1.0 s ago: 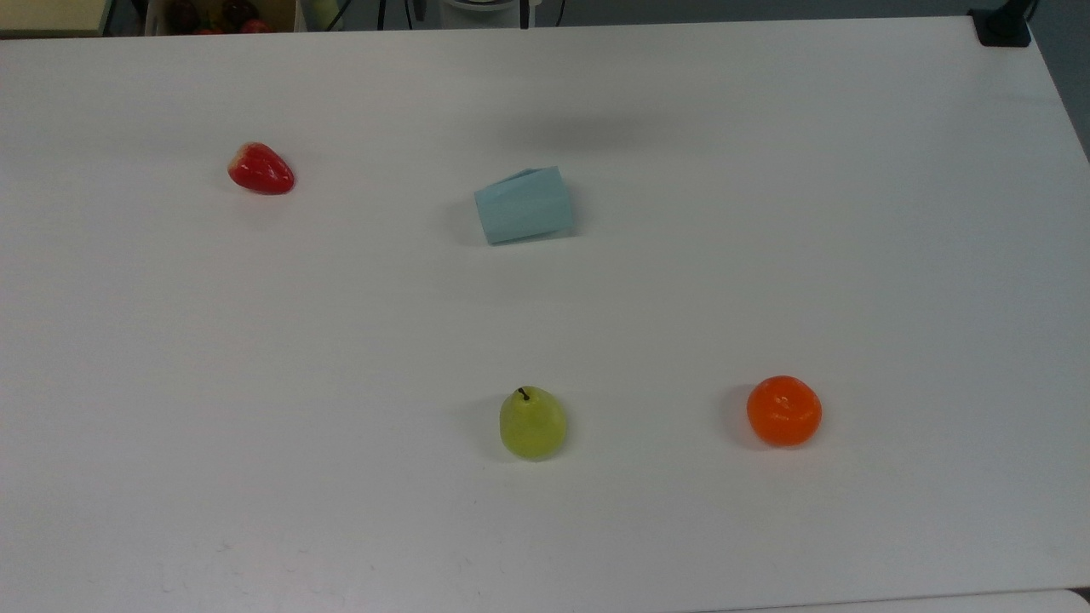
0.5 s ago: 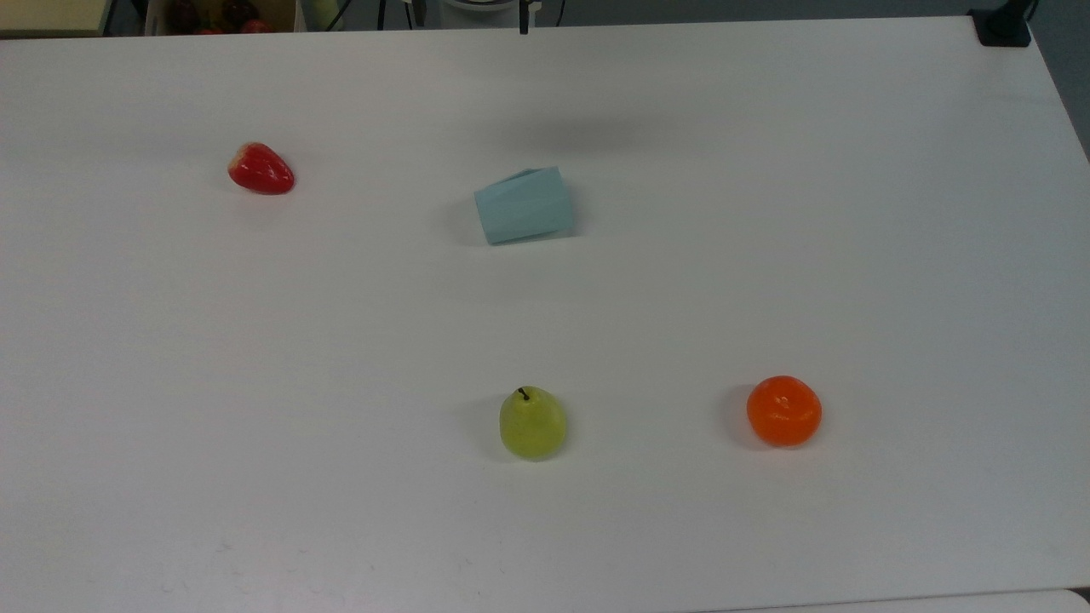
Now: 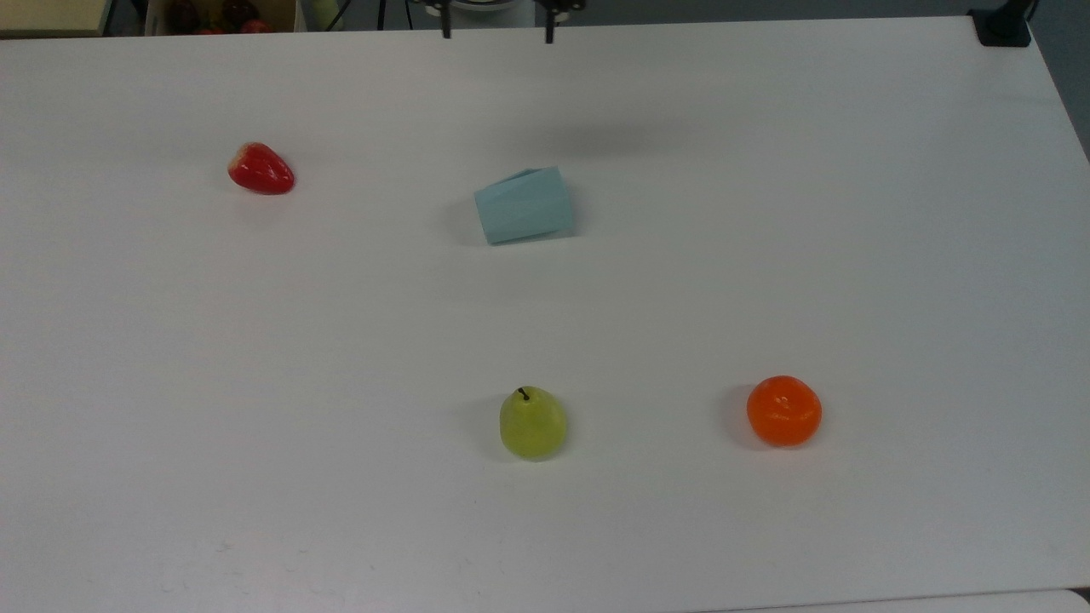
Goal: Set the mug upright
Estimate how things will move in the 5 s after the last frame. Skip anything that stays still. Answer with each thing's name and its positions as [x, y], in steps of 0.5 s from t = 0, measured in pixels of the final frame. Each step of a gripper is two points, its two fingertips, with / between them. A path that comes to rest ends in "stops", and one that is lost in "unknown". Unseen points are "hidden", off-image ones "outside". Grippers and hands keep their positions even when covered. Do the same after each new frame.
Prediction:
light teal faceted mug: [525, 206] [525, 206] [525, 206] [525, 206] [525, 206] [521, 200] [523, 183] [545, 180] [587, 200] [607, 210] [608, 211]
black two-finger gripper: [446, 36]/[548, 41] [519, 52]/[608, 56] [561, 91]/[628, 111] [558, 147]/[608, 172] [545, 182]/[569, 201] [531, 181]/[536, 188] [520, 165]/[525, 170] [524, 163]/[529, 166] [561, 202]/[566, 201] [573, 222]/[589, 213] [549, 217]/[606, 192]

